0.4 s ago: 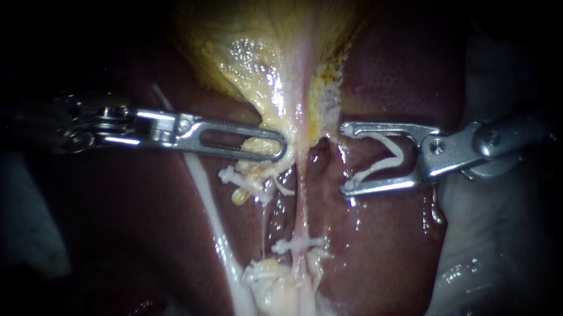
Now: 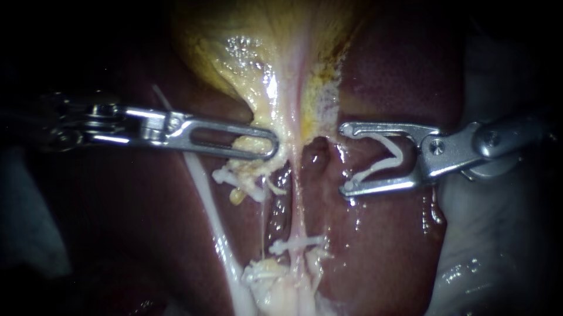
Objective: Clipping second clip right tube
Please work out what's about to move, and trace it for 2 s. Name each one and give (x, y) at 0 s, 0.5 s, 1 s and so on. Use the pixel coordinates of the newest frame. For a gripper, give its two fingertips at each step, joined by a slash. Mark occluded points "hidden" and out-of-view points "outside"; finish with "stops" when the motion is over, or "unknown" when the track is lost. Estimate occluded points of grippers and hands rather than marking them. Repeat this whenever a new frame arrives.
white surgical clip: (378, 159) (373, 163) (332, 202) (299, 228) (287, 233)
thin pink tube: (297, 207) (288, 205) (287, 205) (284, 205) (281, 205)
left gripper: (278, 143)/(276, 148) (257, 134)/(255, 140) stops
right gripper: (340, 128)/(341, 190) (335, 133)/(338, 196) (302, 176)/(299, 232) (272, 209)/(267, 255) (257, 219)/(254, 257)

